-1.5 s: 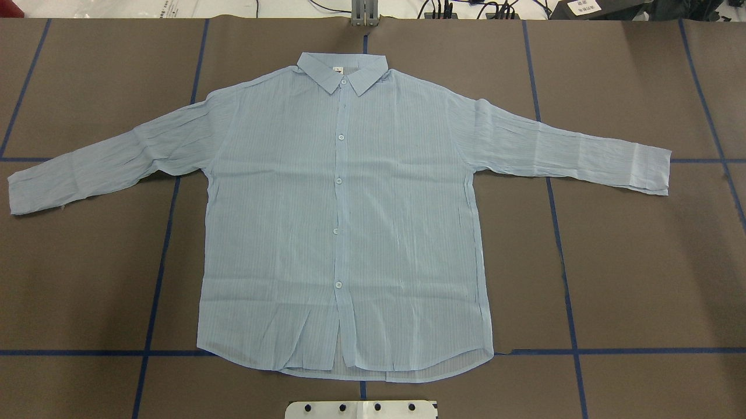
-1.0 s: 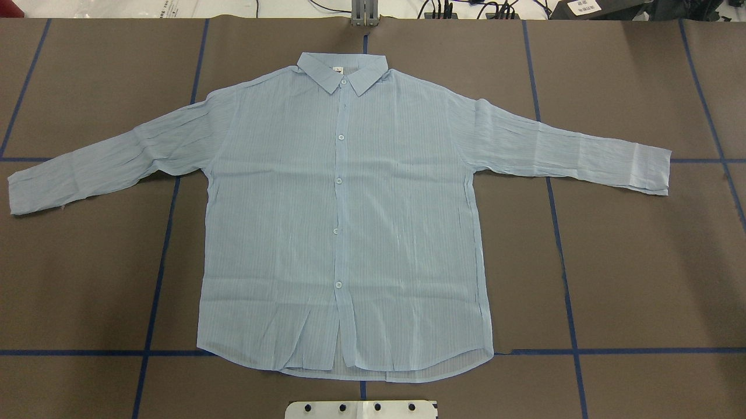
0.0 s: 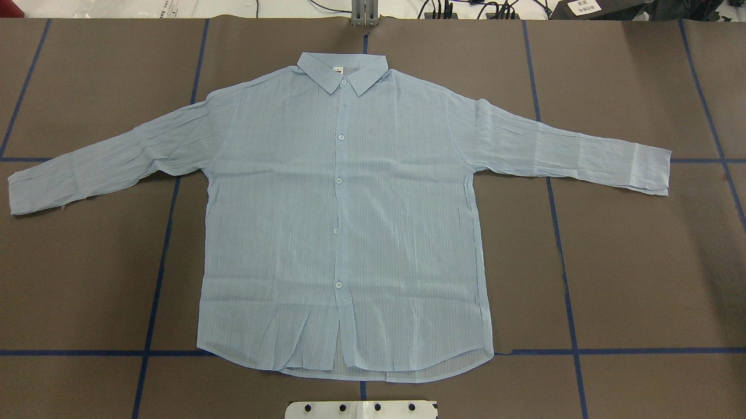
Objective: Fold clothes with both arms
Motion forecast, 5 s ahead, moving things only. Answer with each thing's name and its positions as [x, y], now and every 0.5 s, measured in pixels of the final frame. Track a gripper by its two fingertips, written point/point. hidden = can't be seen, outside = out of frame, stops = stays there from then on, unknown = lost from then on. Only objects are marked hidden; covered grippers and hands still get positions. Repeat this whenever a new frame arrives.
light blue shirt: [343, 211] [343, 211] [343, 211] [343, 211] [343, 211] [343, 211] [343, 211] [342, 210] [337, 210] [329, 214] [325, 216]
robot's right gripper: outside [684, 138]/[719, 134] [661, 145]/[692, 142] [653, 155]/[680, 153] [651, 158]/[673, 156] [653, 159]/[668, 157] [656, 154]/[656, 154] [640, 128]/[640, 128] [566, 93]/[567, 93] [448, 85]/[448, 85] [352, 80]/[352, 80]

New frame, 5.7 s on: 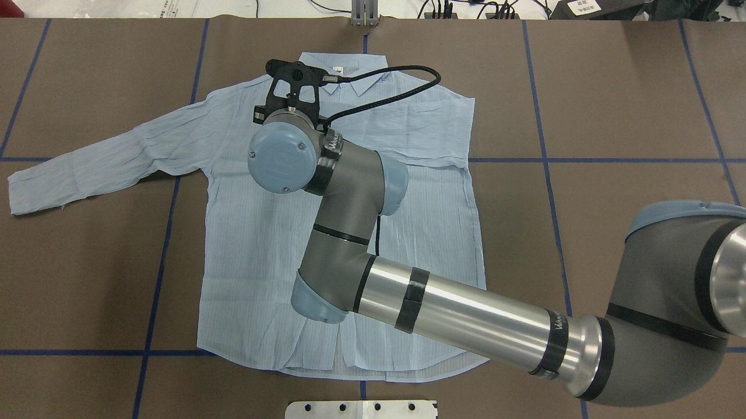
robot's left gripper: outside outside outside outside outside outside/[8, 188] outside/[20, 201] outside/[25, 206] [3, 204]/[29, 205] [10, 202]/[34, 204] [17, 203]/[31, 204]
robot's right gripper: [294, 111]/[295, 111] [250, 104]/[282, 110] [305, 62]/[351, 71] [438, 51]/[483, 50] [568, 66]/[612, 58] [608, 82]/[651, 72] [612, 86]/[655, 75] [615, 89]/[658, 79] stops

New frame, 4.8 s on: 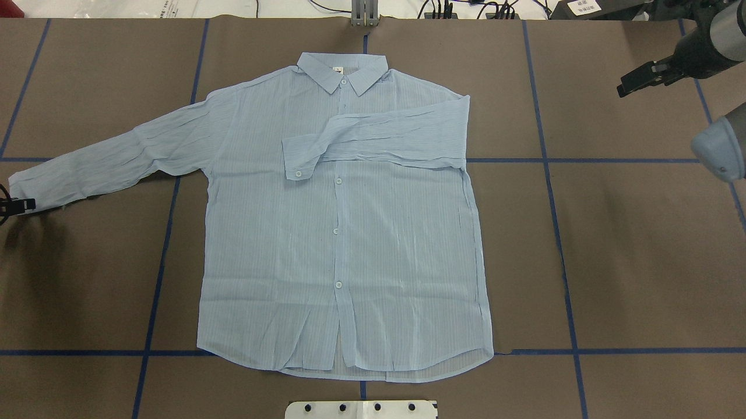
light blue shirt: [323, 216] [323, 216] [324, 216] [327, 216] [332, 216] [338, 218] [344, 222] stops
robot's left gripper: [15, 203]/[33, 203] [22, 204]/[27, 204] [33, 200]/[33, 200] [79, 169]/[80, 169] [152, 111]/[152, 111] [243, 76]/[243, 76] [323, 93]/[324, 93] [365, 127]/[366, 127] [386, 156]/[400, 157] [364, 157]/[404, 167] [288, 181]/[330, 194]
robot's right gripper: [619, 93]/[660, 82] [619, 93]/[661, 83] [619, 93]/[661, 82] [619, 93]/[661, 82] [618, 93]/[660, 82] [618, 93]/[660, 82] [618, 92]/[660, 82] [619, 93]/[660, 83] [618, 93]/[660, 84] [589, 97]/[632, 94] [524, 165]/[568, 169]

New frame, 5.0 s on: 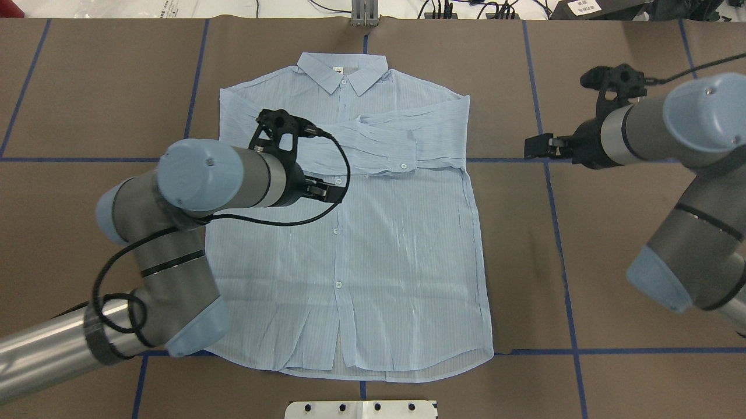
robot's left gripper: [294, 179]/[336, 192] [216, 256]/[260, 260] [201, 339]/[246, 337] [200, 346]/[234, 345] [195, 342]/[228, 341] [197, 340]/[226, 340] [214, 339]/[214, 339] [220, 338]/[221, 338] [224, 330]/[224, 330] [224, 324]/[224, 324] [222, 322]/[223, 322]
robot's right gripper: [525, 159]/[569, 163] [495, 258]/[541, 263] [479, 289]/[525, 293] [478, 290]/[524, 293] [478, 289]/[524, 293] [479, 289]/[524, 293] [480, 290]/[526, 294] [482, 300]/[524, 306] [484, 323]/[513, 326] [481, 341]/[506, 342] [477, 348]/[500, 349]

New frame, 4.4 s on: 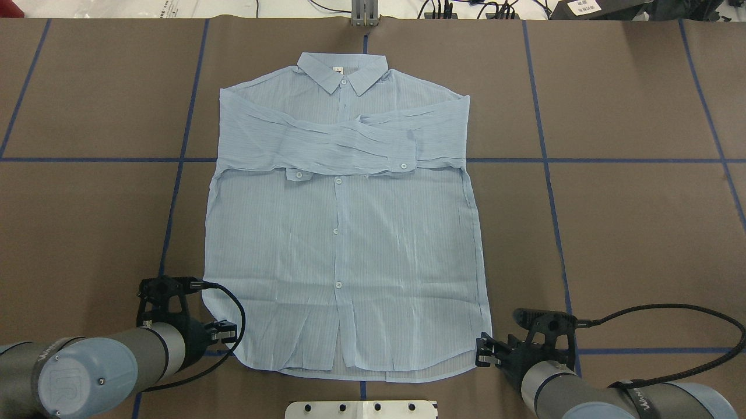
light blue shirt: [346, 223] [346, 223] [346, 223] [347, 227] [352, 250] [353, 286] [352, 271] [349, 230] [347, 198] stops
robot's left gripper: [224, 325]/[224, 325] [223, 323]/[223, 322] [221, 322]/[222, 322] [223, 322]/[223, 322] [197, 351]/[197, 351] [172, 374]/[173, 374] [215, 237]/[215, 237] [204, 145]/[205, 145] [223, 132]/[223, 132] [221, 134]/[222, 134] [210, 136]/[235, 140]
robot's right gripper: [482, 339]/[506, 340] [478, 348]/[502, 349] [478, 350]/[491, 350] [484, 345]/[484, 345] [526, 360]/[527, 360] [554, 354]/[554, 354] [499, 240]/[499, 240] [471, 141]/[471, 142] [463, 117]/[464, 117] [468, 115]/[469, 116] [455, 115]/[480, 119]

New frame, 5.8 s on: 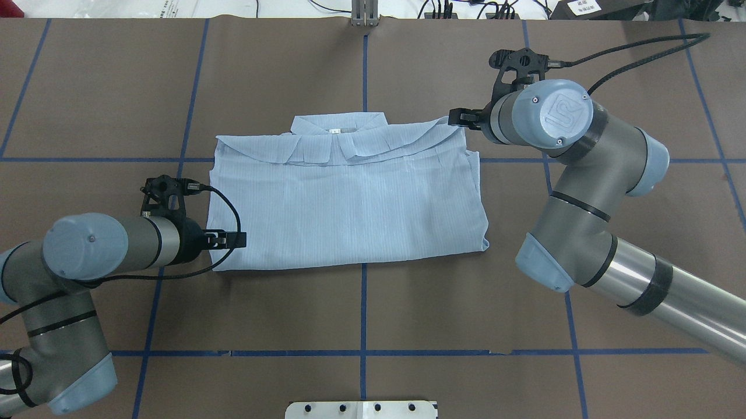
light blue shirt: [347, 194] [347, 194] [347, 194] [338, 192] [306, 178] [295, 160] [292, 151] stops
robot's left gripper: [203, 234]/[243, 236] [217, 252]/[243, 253] [229, 253]/[232, 253] [200, 229]/[201, 229] [167, 134]/[168, 134] [213, 59]/[214, 59] [209, 43]/[228, 49] [157, 70]/[196, 82] [129, 95]/[169, 106] stops
robot's right gripper: [460, 121]/[504, 127] [460, 122]/[504, 127] [460, 122]/[504, 127] [458, 125]/[502, 130] [450, 130]/[494, 136] [431, 142]/[476, 148] [411, 146]/[456, 155] [373, 177]/[414, 198] [337, 205]/[365, 233] [341, 221]/[358, 242] [342, 231]/[359, 252]

